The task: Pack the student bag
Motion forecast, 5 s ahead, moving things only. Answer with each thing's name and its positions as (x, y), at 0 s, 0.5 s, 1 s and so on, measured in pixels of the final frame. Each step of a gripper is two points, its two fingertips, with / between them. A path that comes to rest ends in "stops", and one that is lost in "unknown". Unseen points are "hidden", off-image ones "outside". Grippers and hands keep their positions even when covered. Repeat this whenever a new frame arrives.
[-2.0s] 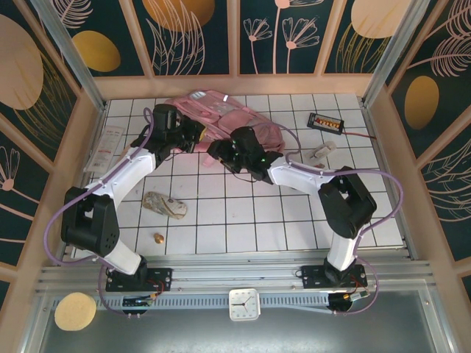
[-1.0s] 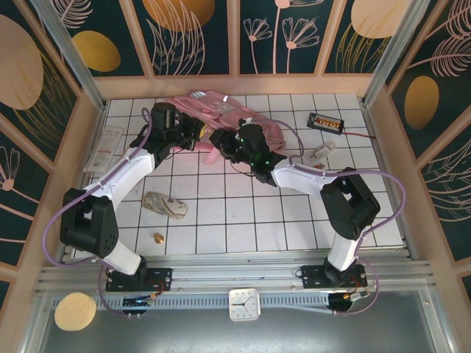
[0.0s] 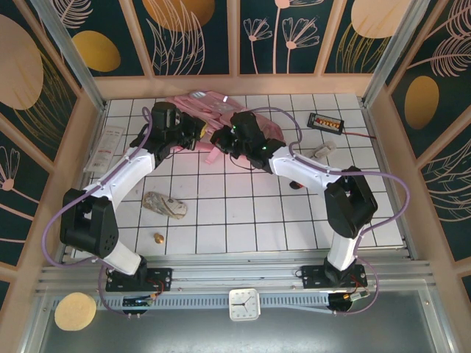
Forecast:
pink backpack: (224, 124) (220, 127) (216, 130) (212, 132) (207, 133) (203, 134) (200, 135) (197, 136) stops
robot's left gripper: (205, 126)/(205, 125) (206, 128)/(206, 128) (199, 128)/(199, 127) (180, 139)/(180, 139) (173, 146)/(173, 146) (165, 140)/(166, 140) (157, 158)/(174, 141) (176, 175)/(191, 156) stops
robot's right gripper: (213, 139)/(213, 139) (223, 148)/(224, 148) (240, 156)/(241, 156) (242, 165)/(242, 165) (249, 168)/(249, 168) (255, 172)/(255, 172) (231, 173)/(240, 174) (223, 172)/(233, 172) (219, 174)/(229, 172) (222, 176)/(229, 175) (224, 177)/(227, 177)

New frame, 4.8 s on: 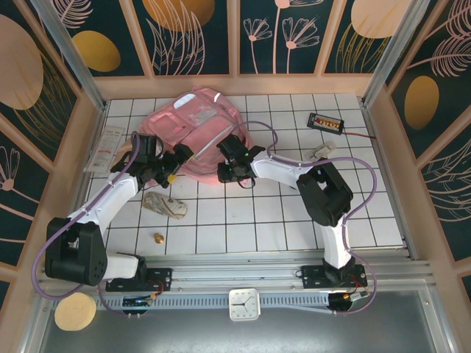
pink backpack: (195, 137) (195, 137) (194, 136) (194, 137) (194, 140) (193, 148) (192, 151) stops
robot's left gripper: (176, 174)/(191, 156) (176, 175)/(191, 156) (202, 184)/(212, 166) (212, 175)/(212, 175) (209, 176)/(210, 176) (179, 184)/(182, 182) (180, 186)/(200, 172) (199, 172)/(216, 177) (217, 178)/(226, 183) (217, 179)/(225, 183) (217, 183)/(217, 183)
robot's right gripper: (223, 177)/(229, 177) (227, 178)/(228, 178) (223, 176)/(223, 176) (222, 179)/(223, 179) (239, 172)/(239, 172) (245, 166)/(245, 166) (239, 173)/(240, 173) stops

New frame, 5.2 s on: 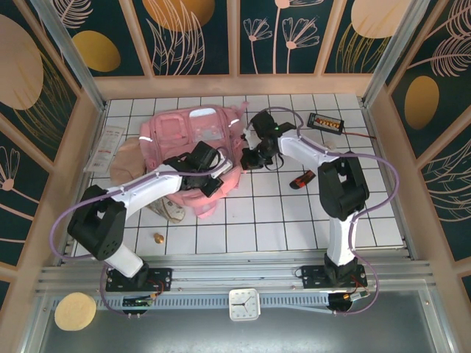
pink backpack: (193, 154) (196, 156) (198, 157) (198, 158) (198, 159) (198, 160) (197, 158) (197, 157) (199, 156) (202, 153) (205, 151)
tan cloth: (131, 162) (133, 159) (134, 157) (135, 156) (135, 156) (135, 155) (134, 155) (134, 154) (137, 150) (139, 148) (141, 145)
robot's left gripper: (214, 183)/(214, 183) (208, 186)/(208, 187) (208, 185)/(208, 185) (205, 189)/(205, 190) (195, 169)/(212, 184) (182, 159)/(203, 166) (179, 164)/(200, 171) (177, 166)/(198, 173) (188, 159)/(207, 166) (194, 156)/(211, 162) (185, 162)/(206, 168)
robot's right gripper: (244, 169)/(245, 168) (253, 156)/(253, 156) (253, 153)/(253, 153) (272, 130)/(286, 131) (233, 146)/(239, 139) (240, 156)/(245, 142) (239, 151)/(242, 137) (238, 160)/(241, 147) (236, 189)/(240, 176) (250, 141)/(256, 130) (261, 120)/(269, 123)

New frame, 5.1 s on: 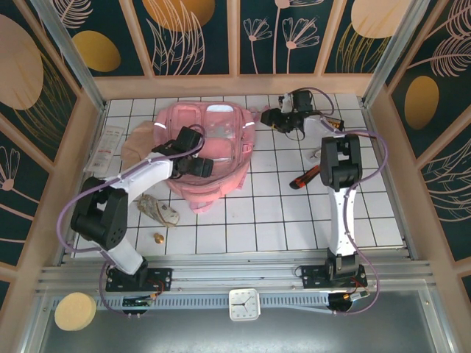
pink backpack: (205, 150) (206, 150) (208, 151) (212, 152) (215, 152) stops
tan cloth: (141, 145) (142, 144) (148, 138) (159, 129) (167, 121) stops
robot's left gripper: (183, 162)/(205, 168) (161, 183)/(180, 171) (170, 181)/(186, 169) (169, 170)/(186, 161) (168, 171)/(185, 163) stops
robot's right gripper: (260, 121)/(268, 125) (245, 128)/(249, 130) (260, 145)/(260, 145) (259, 150)/(267, 153) (259, 152)/(267, 155) (253, 157)/(261, 160) (252, 160)/(258, 162) (250, 162)/(257, 163) (248, 167)/(255, 164) (251, 167)/(253, 166) (253, 168)/(254, 168)

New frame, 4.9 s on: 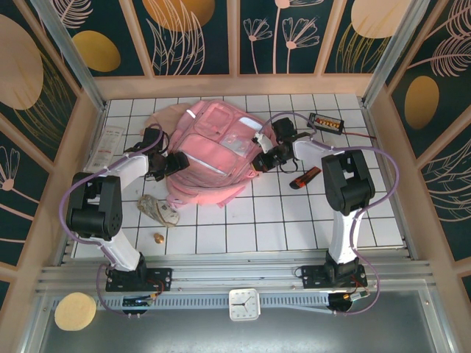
tan cloth: (167, 121) (171, 121) (174, 120) (177, 119) (175, 117) (174, 117) (175, 116) (178, 114) (180, 113) stops
robot's left gripper: (168, 173)/(185, 166) (173, 173)/(183, 167) (177, 171)/(181, 167) (174, 170)/(185, 160) (171, 153)/(191, 143) (181, 154)/(199, 170) (183, 149)/(197, 163) (198, 159)/(199, 159) (211, 157)/(211, 157) (171, 139)/(187, 140) (180, 151)/(193, 144)
robot's right gripper: (253, 168)/(254, 167) (248, 169)/(249, 169) (239, 184)/(239, 184) (236, 184)/(236, 184) (236, 155)/(237, 155) (238, 151)/(238, 151) (239, 150)/(239, 150) (241, 154)/(241, 154) (219, 168)/(219, 168) (241, 164)/(241, 164) (238, 165)/(239, 165)

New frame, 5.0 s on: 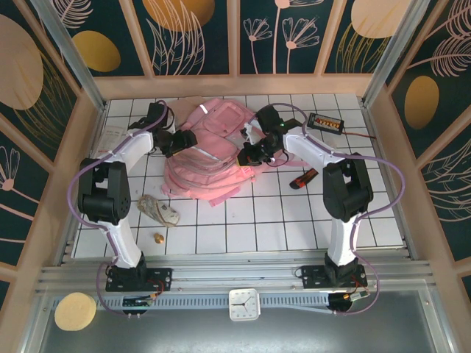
tan cloth: (181, 112) (181, 112) (182, 112) (183, 113) (180, 112) (179, 112) (181, 113) (181, 113) (183, 113) (188, 114) (193, 114)
robot's left gripper: (180, 151)/(194, 144) (173, 152)/(186, 145) (183, 150)/(184, 150) (185, 149)/(185, 149) (184, 142)/(184, 142) (176, 149)/(176, 148) (179, 146)/(179, 146) (182, 147)/(182, 147) (182, 147)/(182, 146) (183, 146)/(183, 145) (185, 149)/(190, 136)
robot's right gripper: (238, 165)/(239, 166) (238, 165)/(239, 165) (239, 165)/(239, 165) (234, 176)/(235, 176) (225, 187)/(226, 187) (232, 171)/(233, 171) (228, 185)/(233, 184) (235, 188)/(240, 187) (237, 188)/(238, 188) (223, 199)/(223, 199) (230, 195)/(230, 195)

